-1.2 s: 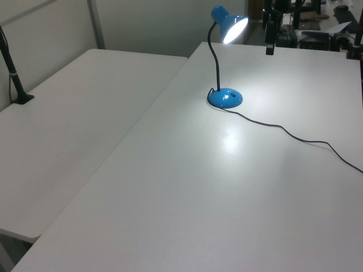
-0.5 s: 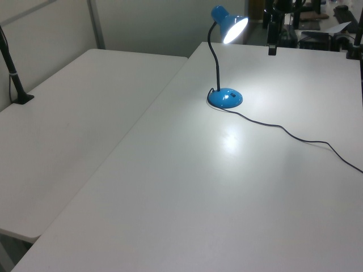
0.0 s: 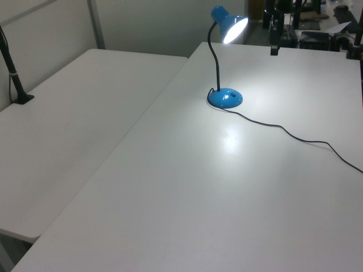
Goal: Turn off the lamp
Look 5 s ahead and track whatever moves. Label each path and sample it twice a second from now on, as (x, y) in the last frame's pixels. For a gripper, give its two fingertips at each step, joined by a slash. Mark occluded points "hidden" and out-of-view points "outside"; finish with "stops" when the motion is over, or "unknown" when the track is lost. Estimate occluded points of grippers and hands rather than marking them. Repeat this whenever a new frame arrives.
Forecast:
gripper: (276, 49)/(274, 55) (275, 52)/(275, 53) (265, 58)/(265, 58) (254, 79)/(254, 79) (244, 93)/(244, 93) (239, 93)/(239, 93) (236, 95)/(236, 95) (236, 96)/(236, 96) (242, 99)/(242, 99) (249, 88)/(249, 89) (266, 64)/(263, 70)

